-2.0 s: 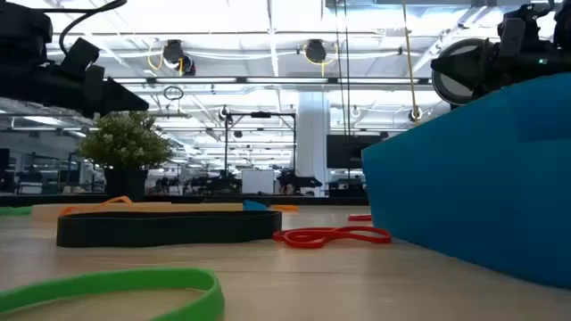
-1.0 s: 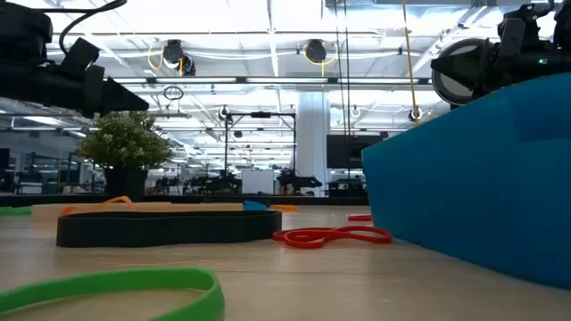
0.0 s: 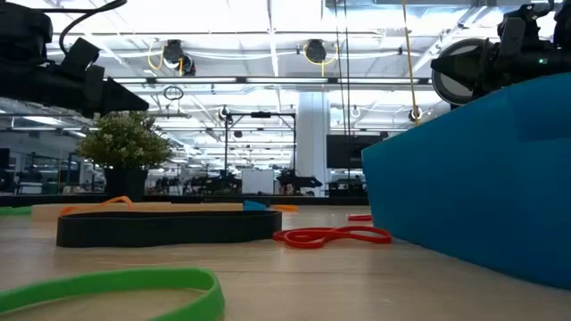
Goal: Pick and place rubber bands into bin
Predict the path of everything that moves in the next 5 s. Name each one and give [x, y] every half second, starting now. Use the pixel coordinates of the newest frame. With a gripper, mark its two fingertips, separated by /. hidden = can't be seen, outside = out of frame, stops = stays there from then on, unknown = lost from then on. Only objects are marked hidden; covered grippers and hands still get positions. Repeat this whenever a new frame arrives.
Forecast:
robot's right gripper: [430, 73]/[430, 74] [431, 72]/[431, 72] [431, 72]/[431, 72] [430, 72]/[429, 78] [426, 49]/[423, 59] [381, 65]/[380, 68] [397, 123]/[401, 126] [428, 174]/[435, 173] [458, 209]/[464, 205] [452, 216]/[458, 214] [450, 216]/[453, 215]

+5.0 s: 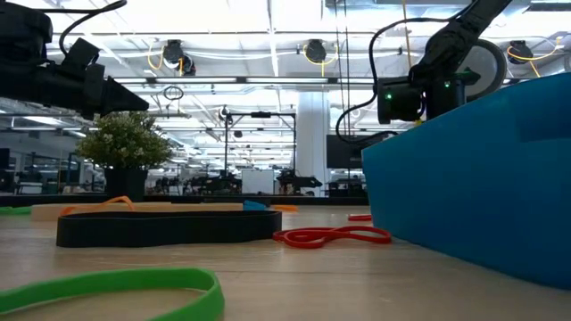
orange rubber band: hidden hidden hidden hidden [395, 61] [419, 18] [475, 17] [557, 71] hidden hidden hidden
robot's right gripper: [450, 216]/[453, 215] [453, 216]/[453, 216] [452, 213]/[452, 213] [421, 156]/[421, 156] [378, 52]/[378, 52] [402, 25]/[402, 25] [458, 47]/[458, 47] [569, 118]/[569, 118] outside outside outside

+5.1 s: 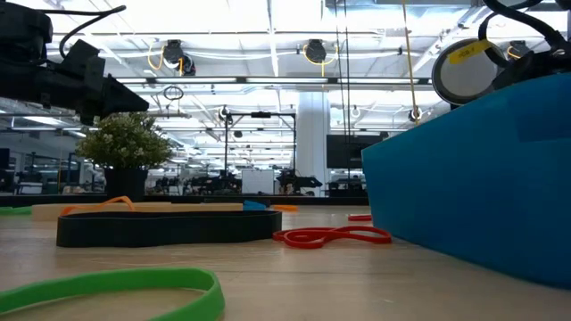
robot's right gripper: outside outside/[556, 119] [433, 108]/[431, 119] [367, 110]/[371, 117] [364, 99]/[369, 105] [397, 158]/[405, 160] [425, 205]/[434, 206] [428, 210]/[437, 210] [431, 217]/[438, 217] [435, 216]/[435, 216] [420, 174]/[420, 174]

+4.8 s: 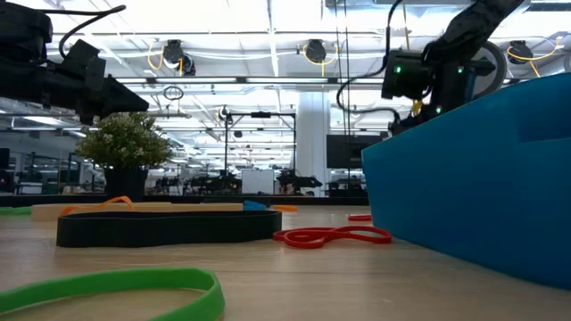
red rubber band: hidden hidden [373, 78] [398, 41] [455, 50] [512, 59] hidden hidden hidden hidden hidden
robot's right gripper: [430, 199]/[430, 199] [400, 124]/[400, 124] [379, 21]/[379, 21] outside outside [521, 34]/[521, 34] [535, 141]/[535, 141] [536, 194]/[536, 194] [541, 213]/[540, 214] [543, 212]/[536, 213] [543, 132]/[525, 149]

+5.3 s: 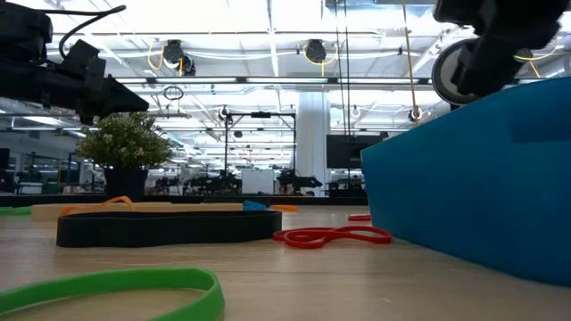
red rubber band: [380, 218] [380, 218] [380, 218] [380, 218] [380, 218] [380, 218] [380, 217] [380, 217] [378, 210] [377, 155] [435, 57]
robot's right gripper: [467, 74]/[458, 92] [403, 108]/[401, 115] [402, 170]/[400, 170] [408, 199]/[403, 197] [407, 209]/[404, 207] [416, 219]/[414, 217] [411, 218]/[409, 217] [418, 233]/[417, 232] [406, 198]/[406, 198] [384, 115]/[384, 115] outside

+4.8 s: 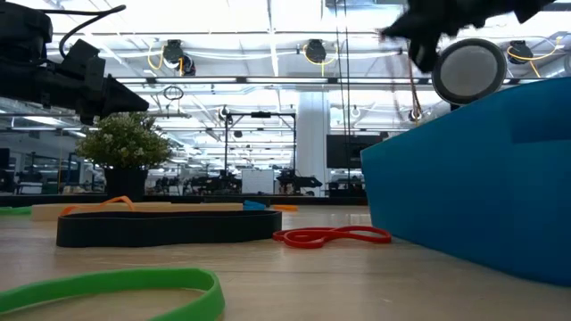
red rubber band: [400, 78] [489, 25] [495, 77] hidden hidden hidden hidden hidden hidden hidden hidden
robot's right gripper: [381, 25]/[381, 25] outside [482, 68]/[482, 68] [513, 164]/[513, 164] [524, 192]/[524, 192] outside outside/[569, 214] outside/[537, 171] [429, 93]/[424, 108] [326, 4]/[324, 22] [296, 30]/[295, 41]

